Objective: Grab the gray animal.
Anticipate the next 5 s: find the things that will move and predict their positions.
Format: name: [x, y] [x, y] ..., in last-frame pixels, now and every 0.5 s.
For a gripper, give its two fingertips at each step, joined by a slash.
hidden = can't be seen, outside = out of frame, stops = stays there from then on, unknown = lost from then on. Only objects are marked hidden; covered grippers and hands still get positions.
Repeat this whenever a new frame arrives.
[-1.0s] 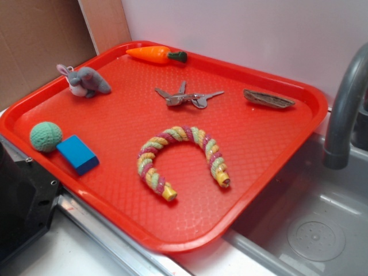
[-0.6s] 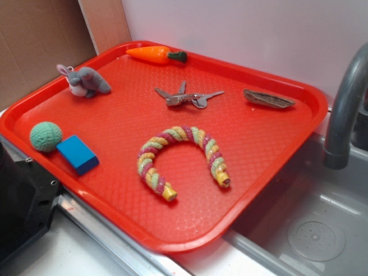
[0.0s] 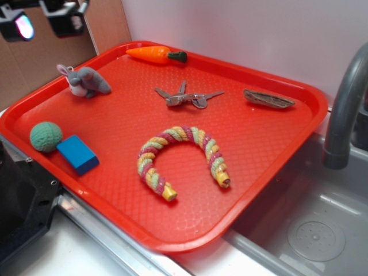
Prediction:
gray plush rabbit: [86, 82] [86, 82] [90, 80] [104, 68] [118, 57] stops
robot's right gripper: [29, 35]/[71, 32] [38, 61]/[80, 59] [61, 75]/[99, 73] [80, 80]/[110, 79] [83, 90]/[98, 90] [86, 92]/[95, 92] [78, 60]/[89, 63] [80, 35]/[105, 49] [80, 27]/[105, 46] [70, 36]/[108, 47] [81, 46]/[117, 52]

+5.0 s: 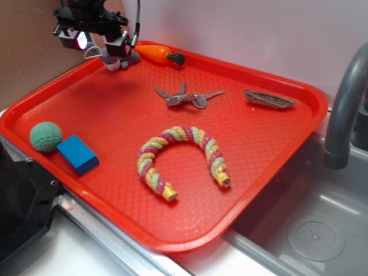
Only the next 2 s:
gray plush rabbit: [118, 57] [117, 57] [114, 55] [101, 26] [86, 2]
robot's right gripper: [81, 46]/[117, 52] [92, 46]/[125, 52] [101, 57]/[125, 63] [95, 38]/[115, 43] outside

